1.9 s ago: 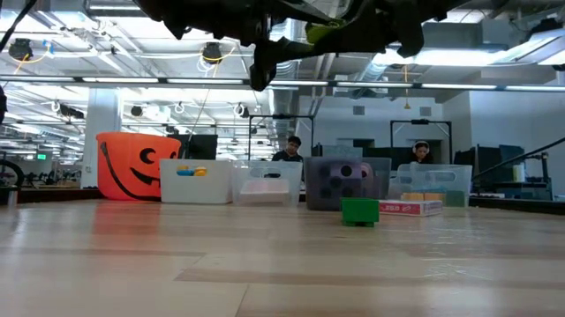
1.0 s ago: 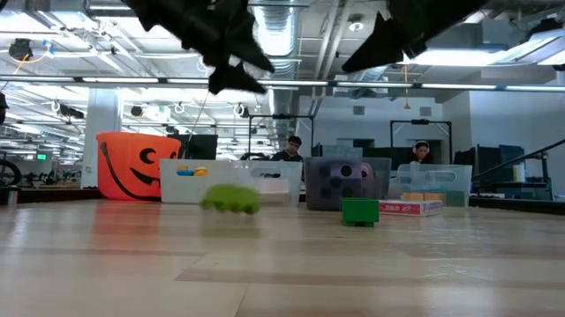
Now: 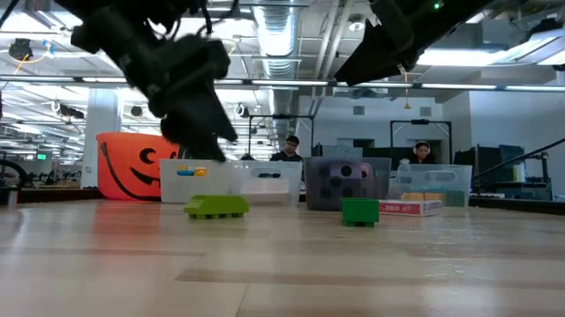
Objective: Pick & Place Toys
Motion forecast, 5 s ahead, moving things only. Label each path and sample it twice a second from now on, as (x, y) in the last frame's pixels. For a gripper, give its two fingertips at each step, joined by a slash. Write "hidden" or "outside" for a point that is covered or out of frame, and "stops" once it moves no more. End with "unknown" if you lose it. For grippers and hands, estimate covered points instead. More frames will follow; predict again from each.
lime green toy brick: (216, 206) (216, 206) (217, 206) (235, 148) (255, 92) (278, 41) (292, 15) (313, 4) (312, 4) (330, 24) (349, 43)
robot's left gripper: (226, 157)/(236, 137) (205, 215)/(224, 201) (191, 229)/(202, 226) (204, 211)/(207, 210) (252, 92)/(254, 74) (275, 42)/(275, 18) (286, 27)/(286, 4) (314, 13)/outside (313, 13)/outside (310, 33)/outside (281, 68)/(282, 43)
robot's right gripper: (336, 79)/(346, 83) (337, 81)/(347, 84) (337, 81)/(347, 84) (336, 73)/(343, 74) (335, 2)/outside (326, 17)/(316, 9) (318, 6)/outside (315, 1)/outside (316, 4)/(312, 0) (319, 1)/outside (340, 38)/(345, 38)

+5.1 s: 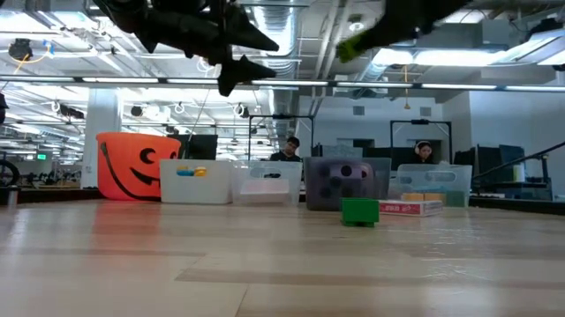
lime green toy brick: (352, 47) (433, 76) (425, 106) (410, 168) hidden hidden hidden hidden hidden hidden hidden
robot's left gripper: (276, 72)/(278, 47) (277, 69)/(278, 45) (279, 61)/(278, 34) (278, 62)/(278, 36) (290, 67)/(285, 41) (323, 130)/(326, 122) (335, 147)/(337, 139) (335, 142)/(338, 135) (355, 172)/(365, 173) (361, 183)/(372, 188) (357, 189)/(368, 196)
robot's right gripper: (356, 44)/(361, 44) (438, 72)/(444, 71) (425, 105)/(433, 102) (411, 141)/(428, 131) (381, 121)/(383, 118) (381, 102)/(379, 101) (381, 102)/(379, 101) (380, 101)/(379, 102) (379, 99)/(378, 100) stops

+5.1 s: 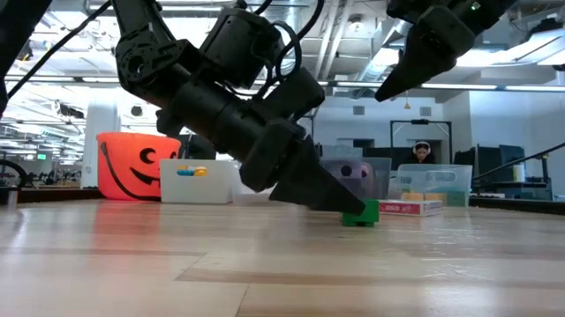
dark green toy brick: (360, 211) (360, 211) (359, 211) (366, 192) (377, 160) (341, 100) (331, 41) (338, 15) (348, 35) (358, 55) (375, 81)
robot's left gripper: (354, 194)/(363, 203) (348, 202)/(356, 212) (347, 204)/(359, 206) (352, 195)/(364, 195) (363, 159)/(378, 153) (327, 103)/(334, 83) (323, 57)/(327, 24) (331, 33)/outside (330, 34)/outside (326, 41)/outside (286, 44)/(293, 5)
robot's right gripper: (376, 97)/(376, 99) (376, 97)/(376, 99) (376, 97)/(376, 99) (376, 97)/(376, 99) (371, 91)/(372, 90) (374, 74)/(367, 63) (363, 57)/(350, 38) (343, 31)/(334, 8) (337, 18)/(331, 6) (336, 21)/(336, 16) (366, 82)/(370, 78)

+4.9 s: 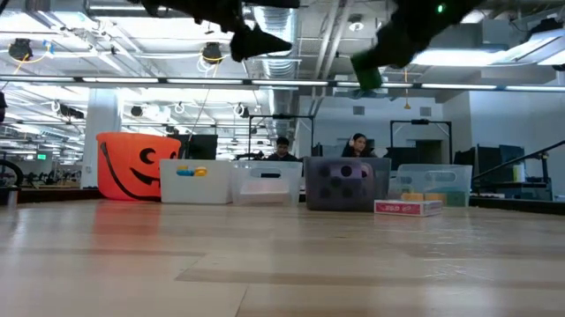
dark green toy brick: (366, 71) (408, 122) (413, 153) (409, 180) (408, 185) hidden (408, 185) stops
red and white playing card box: (408, 208) (408, 208) (408, 208) (408, 208) (408, 208) (380, 208) (366, 211) stops
robot's left gripper: (293, 44)/(299, 4) (280, 55)/(288, 19) (275, 68)/(284, 36) (273, 73)/(282, 41) (275, 71)/(285, 35) (274, 71)/(285, 35) (273, 73)/(284, 37) (299, 99)/(304, 66) (324, 142)/(326, 141) (367, 171)/(367, 171) (345, 208)/(345, 208)
robot's right gripper: (359, 66)/(362, 62) (399, 122)/(404, 118) (415, 149)/(433, 139) (409, 161)/(422, 158) (427, 165)/(428, 164) (426, 211)/(426, 211) (379, 185)/(379, 185) (368, 155)/(367, 155) (412, 177)/(411, 177) (408, 177)/(407, 177) (401, 175)/(400, 175)

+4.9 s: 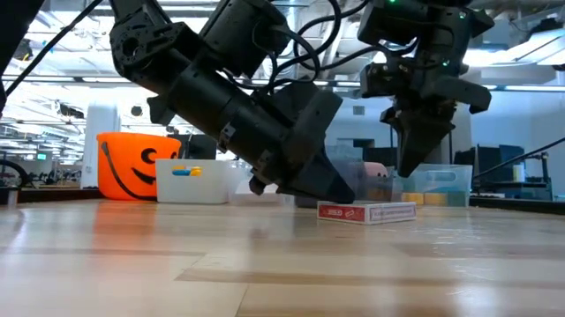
red and white playing card box: (366, 212) (363, 212) (350, 212) (328, 211) (328, 211) (328, 211) (328, 211) (328, 211) (326, 204) (313, 166) (299, 128)
robot's left gripper: (346, 207)/(346, 207) (344, 202)/(344, 202) (328, 209)/(328, 209) (303, 194)/(303, 194) (274, 141)/(274, 141) (235, 108)/(235, 108) (233, 103)/(233, 103) (234, 100)/(234, 100) (234, 100)/(234, 100) (234, 100)/(234, 100) (237, 77)/(237, 77)
robot's right gripper: (401, 176)/(401, 176) (411, 218)/(411, 218) (408, 212)/(407, 212) (386, 201)/(386, 201) (377, 198)/(373, 198) (408, 131)/(395, 136) (419, 81)/(405, 103) (392, 140)/(379, 151) (362, 216)/(347, 216) (350, 224)/(341, 223) (319, 121)/(326, 132)

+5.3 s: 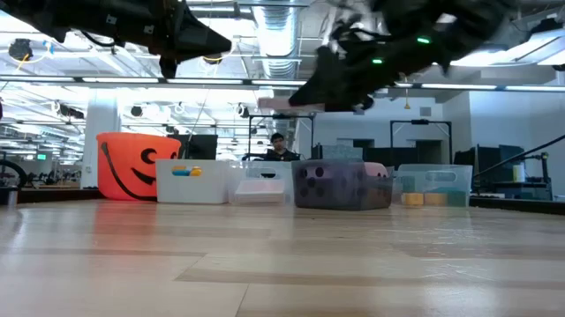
red and white playing card box: (291, 105) (263, 132) (263, 183) stops
robot's left gripper: (232, 48)/(232, 48) (222, 38)/(222, 38) (221, 44)/(221, 44) (218, 35)/(218, 35) (211, 22)/(211, 22) (176, 66)/(176, 66) (176, 65)/(176, 65) (177, 66)/(177, 66) (173, 86)/(173, 86) (154, 137)/(154, 137) (131, 178)/(131, 178)
robot's right gripper: (293, 102)/(309, 109) (258, 129)/(278, 131) (265, 117)/(281, 121) outside/(397, 7) outside/(435, 32) (477, 5)/(422, 49) (474, 7)/(421, 51) (472, 23)/(421, 63) (508, 81)/(451, 111) (512, 67)/(456, 99) (517, 31)/(459, 69)

